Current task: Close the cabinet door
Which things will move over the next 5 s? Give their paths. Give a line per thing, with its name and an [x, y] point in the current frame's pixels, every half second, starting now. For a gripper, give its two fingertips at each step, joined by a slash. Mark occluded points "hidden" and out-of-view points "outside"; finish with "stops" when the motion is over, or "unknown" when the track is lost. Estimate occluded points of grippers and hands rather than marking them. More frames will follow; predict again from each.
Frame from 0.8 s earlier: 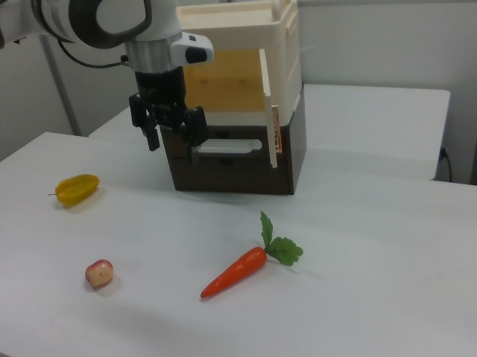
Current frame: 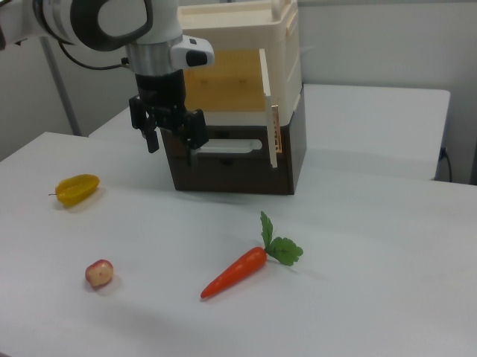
cream cabinet door: [269, 106] [269, 106] [269, 106] [269, 106] [269, 106] [269, 106] [269, 106] [267, 106] [257, 106] [245, 102] [232, 97]
gripper: [192, 164]/[156, 152] [192, 165]/[156, 153] [185, 167]/[162, 161] [174, 166]/[174, 166] [202, 172]/[201, 172] [250, 173]/[250, 173] [292, 159]/[292, 159] [313, 148]/[313, 148] [298, 136]/[298, 136] [265, 138]/[265, 138] [236, 131]/[236, 131]

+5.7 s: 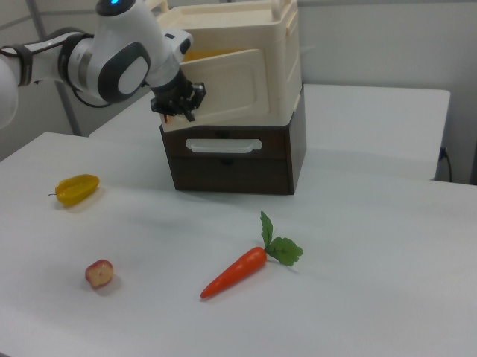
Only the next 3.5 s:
gripper: [193, 118]/[192, 118] [183, 103]/[183, 103] [183, 95]/[183, 95] [184, 93]/[184, 94] [181, 101]/[181, 101] [167, 120]/[167, 120] [159, 148]/[159, 147] [169, 166]/[148, 159]

